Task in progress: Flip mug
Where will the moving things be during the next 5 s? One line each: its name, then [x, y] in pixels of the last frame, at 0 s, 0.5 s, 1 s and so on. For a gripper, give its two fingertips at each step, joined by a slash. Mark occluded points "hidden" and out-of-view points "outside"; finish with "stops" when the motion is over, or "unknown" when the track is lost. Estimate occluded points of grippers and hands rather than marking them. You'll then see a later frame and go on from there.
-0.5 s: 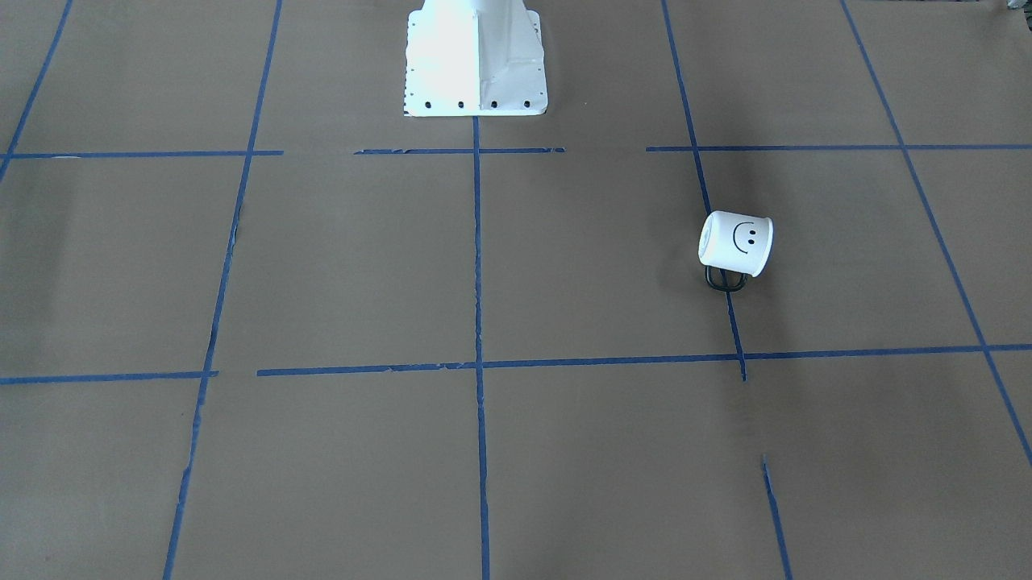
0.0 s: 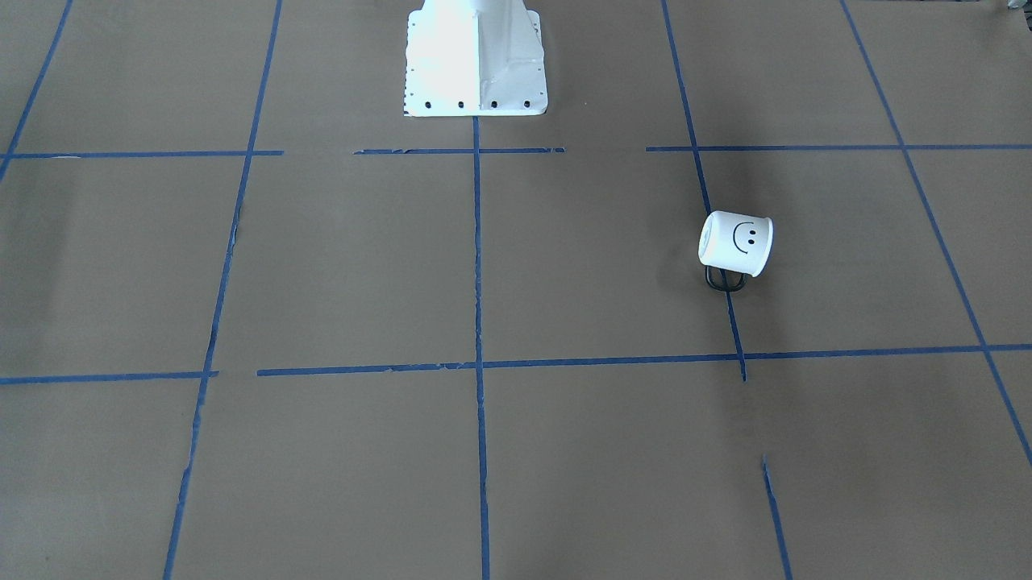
white smiley mug with black handle: [735, 246] [735, 246] [735, 246] [735, 246] [735, 246] [735, 246] [730, 245] [711, 237] [691, 229] [651, 233] [604, 241]
robot's left gripper: outside outside [1025, 255]/[963, 243] [886, 257]/[838, 242] [825, 248]/[788, 223] [811, 245]/[780, 217] [769, 253]/[741, 226] [730, 239]/[710, 216] [683, 215]/[675, 206] [642, 214]/[641, 213] [602, 222]/[601, 221]

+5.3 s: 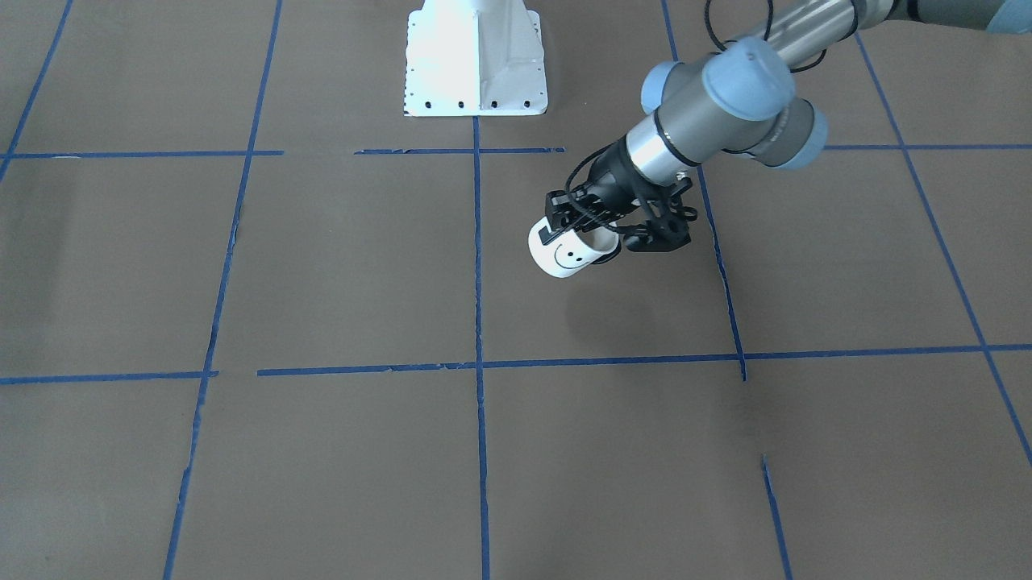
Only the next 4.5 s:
white smiley mug with black handle: [572, 246] [535, 250] [498, 253] [480, 255] stops
robot's left gripper: [546, 238]/[544, 238] [474, 256]/[472, 256] [464, 254]/[460, 254] [488, 239]/[437, 235] [648, 258]/[582, 248] [987, 280]/[909, 265] outside outside stops

